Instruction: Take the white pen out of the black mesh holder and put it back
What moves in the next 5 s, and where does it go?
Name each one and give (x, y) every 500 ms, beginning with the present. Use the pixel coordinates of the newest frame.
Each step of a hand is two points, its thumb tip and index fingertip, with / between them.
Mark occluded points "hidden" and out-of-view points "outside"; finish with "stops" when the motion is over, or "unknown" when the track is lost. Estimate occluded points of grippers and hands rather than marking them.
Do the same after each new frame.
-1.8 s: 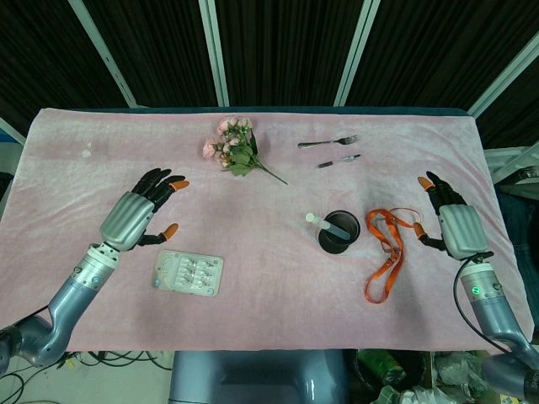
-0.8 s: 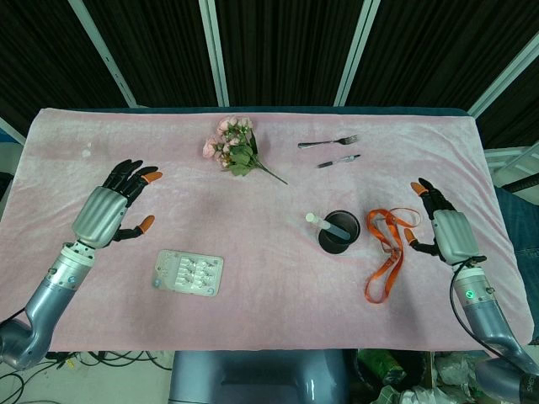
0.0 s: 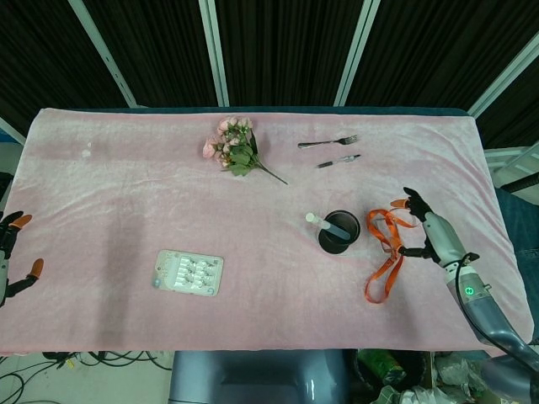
pen-like translucent tube with white cap: (328, 226) (328, 226) (328, 226) (328, 226) (328, 226) (327, 226) (331, 221) (334, 210) (350, 175) (362, 154) (353, 186)
left robot hand: (41, 259)/(31, 216) (35, 258)/(23, 215) (33, 257)/(20, 214) (31, 257)/(19, 214) (31, 257)/(18, 214) (30, 257)/(16, 213) (31, 257)/(18, 215) stops
right robot hand: (391, 241)/(391, 204) (356, 231)/(354, 209) (338, 231)/(336, 215) (330, 231)/(328, 219) (329, 232)/(326, 221) (327, 232)/(325, 221) (331, 229)/(330, 218) (333, 219)/(334, 207) (343, 185)/(344, 172) (352, 165)/(351, 150) (347, 195)/(345, 180)

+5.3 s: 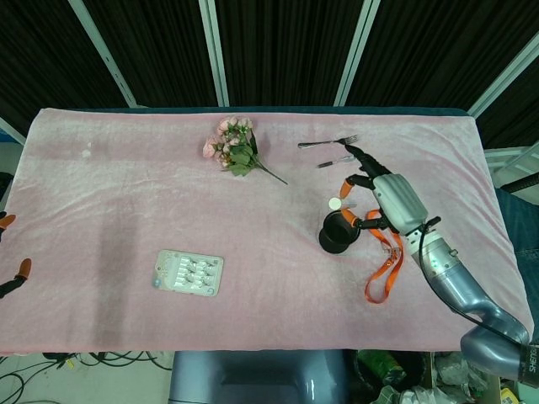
pen-like translucent tube with white cap: (342, 205) (381, 205) (325, 184) (361, 200) (398, 196) (320, 201) (403, 184) (341, 199) (373, 190) (394, 182) (404, 156)
right robot hand: (342, 210)/(342, 197) (378, 211)/(380, 199) (318, 194)/(319, 181) (353, 210)/(352, 196) (396, 205)/(402, 189) (318, 211)/(320, 194) (399, 194)/(407, 179) (338, 210)/(341, 193) (367, 199)/(370, 184) (391, 191)/(395, 178) (395, 166)/(397, 152)

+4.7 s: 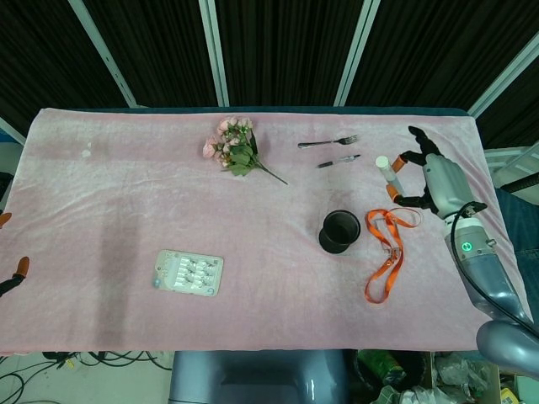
pen-like translucent tube with white cap: (389, 176) (414, 142) (389, 167) (368, 186) (345, 203) (344, 207) (343, 211) (340, 214) (337, 218) (335, 222) (331, 224)
right robot hand: (387, 185)/(392, 173) (400, 153)/(401, 138) (379, 176)/(381, 163) (361, 195)/(364, 181) (341, 212)/(344, 197) (341, 215)/(346, 200) (340, 218)/(346, 204) (338, 222)/(341, 209) (337, 226)/(337, 214) (338, 231)/(337, 218) (340, 232)/(336, 219)

